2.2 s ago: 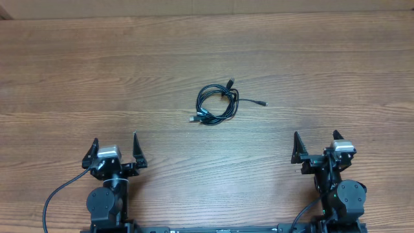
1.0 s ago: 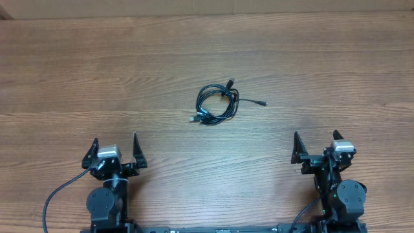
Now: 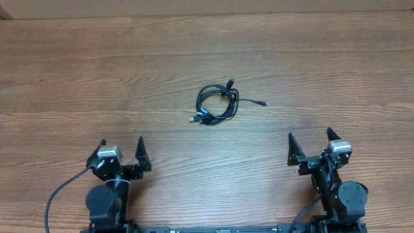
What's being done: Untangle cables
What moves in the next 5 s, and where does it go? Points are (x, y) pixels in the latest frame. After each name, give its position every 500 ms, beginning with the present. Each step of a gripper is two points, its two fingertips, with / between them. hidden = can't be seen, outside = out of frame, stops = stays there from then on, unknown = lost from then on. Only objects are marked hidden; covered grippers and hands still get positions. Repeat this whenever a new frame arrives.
tangled black cables: (220, 104) (220, 104) (220, 104) (220, 104) (220, 104) (220, 104) (220, 104) (220, 104) (220, 104) (232, 90) (247, 76)
robot's left gripper: (106, 142)/(140, 138) (93, 117)/(132, 113) (141, 56)/(178, 63) (196, 64)/(225, 73) (204, 101)/(228, 83) (221, 110)/(240, 88) (215, 102)/(233, 79) (218, 101)/(232, 84) (223, 102)/(234, 88) (229, 96)/(229, 95) (254, 63)/(254, 63)
robot's right gripper: (292, 135)/(326, 129) (293, 120)/(327, 110) (273, 98)/(300, 97) (274, 111)/(300, 114) (278, 110)/(305, 116) (279, 111)/(308, 119) (281, 113)/(310, 121) (281, 113)/(310, 121) (282, 114)/(311, 122) (283, 114)/(312, 122) (283, 111)/(312, 119)

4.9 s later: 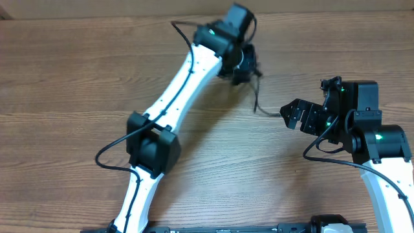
tangled black cables: (245, 76) (256, 76) (246, 86) (275, 74) (278, 64) (256, 67) (224, 75) (243, 99) (248, 106) stops
robot's left gripper: (246, 70)/(246, 70) (249, 60)/(249, 60) (230, 65)/(230, 65) (261, 49)/(261, 49) (275, 36)/(275, 36) (269, 40)/(269, 40) (203, 45)/(203, 45) (197, 54)/(229, 60) (186, 30)/(221, 34) (193, 31)/(232, 35) (191, 42)/(228, 48)
robot's right gripper: (283, 111)/(312, 119) (282, 88)/(311, 93) (279, 80)/(306, 84) (279, 80)/(306, 84) (277, 79)/(303, 83) (280, 69)/(309, 71) (284, 63)/(314, 65) (284, 65)/(314, 67) (281, 74)/(310, 77) (259, 87)/(272, 111) (248, 80)/(254, 104)

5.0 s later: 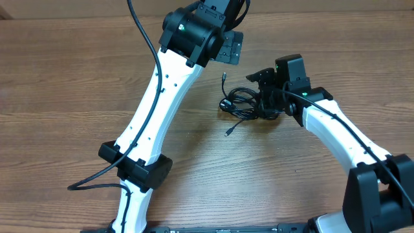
tangled black cables: (248, 106) (242, 110) (241, 111) (240, 109) (239, 107) (240, 107) (240, 108) (238, 109) (235, 111) stops
robot's left gripper: (191, 42)/(228, 48) (190, 43)/(227, 51) (190, 47)/(227, 55) (190, 48)/(227, 57) (189, 49)/(226, 58) (188, 51)/(225, 60) (188, 52)/(224, 62) (188, 52)/(224, 62) (186, 54)/(223, 65) (186, 55)/(221, 68) (185, 57)/(220, 70)
robot's right gripper: (248, 80)/(254, 104) (235, 105)/(243, 127) (243, 114)/(251, 134) (240, 101)/(246, 118) (221, 86)/(226, 110) (222, 77)/(228, 99) (222, 70)/(230, 94) (239, 89)/(252, 112) (227, 99)/(242, 119) (228, 114)/(242, 131) (234, 122)/(242, 130)

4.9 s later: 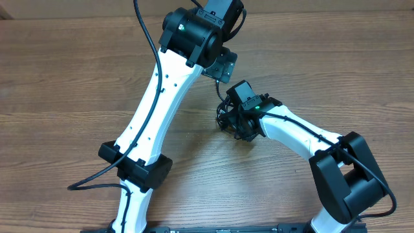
tangled black cables: (234, 113) (231, 111) (230, 109) (229, 108) (229, 108) (236, 111) (239, 111) (241, 111) stops
robot's left gripper: (185, 57)/(221, 70) (185, 57)/(220, 70) (153, 49)/(190, 54) (162, 42)/(191, 43) (163, 49)/(192, 50) (161, 50)/(191, 51) (161, 50)/(191, 51) (161, 50)/(191, 51) (159, 50)/(189, 52) stops
robot's right gripper: (233, 121)/(241, 130) (240, 127)/(240, 127) (232, 96)/(232, 96) (233, 80)/(239, 80) (226, 109)/(236, 111) (236, 123)/(252, 125) (235, 111)/(257, 114) (245, 110)/(259, 112) (246, 105)/(260, 108) (245, 112)/(260, 114) (253, 114)/(253, 114)

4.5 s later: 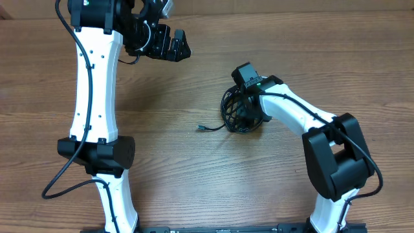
robot's left gripper: (159, 52)/(189, 54) (158, 52)/(188, 54) (158, 47)/(188, 50) (188, 46)/(214, 51) (221, 74)/(240, 75) (256, 92)/(276, 101) (255, 94)/(270, 100) (253, 104)/(254, 104) (225, 78)/(242, 82) (229, 90)/(247, 96) (239, 82)/(253, 86)
robot's right gripper: (245, 112)/(260, 114) (253, 114)/(253, 114) (252, 104)/(252, 104) (255, 84)/(255, 84) (281, 73)/(295, 77) (354, 70)/(366, 80) (362, 74)/(371, 83) stops

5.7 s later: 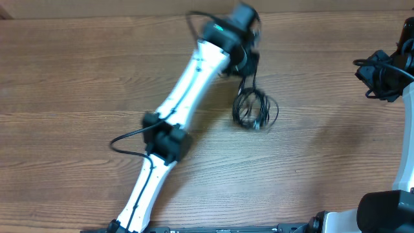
tangled black cables: (252, 105) (252, 47) (251, 34) (233, 43) (232, 25) (227, 16) (215, 10) (211, 14) (241, 23) (260, 58) (268, 83)
robot's left gripper: (250, 68)/(250, 68) (230, 13)/(230, 13) outside outside outside outside outside outside outside (111, 7)/(111, 6) (168, 26)/(194, 25)
robot's right gripper: (360, 74)/(371, 84) (359, 74)/(370, 84) (298, 64)/(310, 70) (243, 47)/(252, 38) (215, 48)/(225, 41) (220, 29)/(235, 25) (210, 13)/(223, 15) (219, 25)/(219, 25) (306, 27)/(306, 27) (316, 44)/(316, 44) (288, 64)/(300, 66)

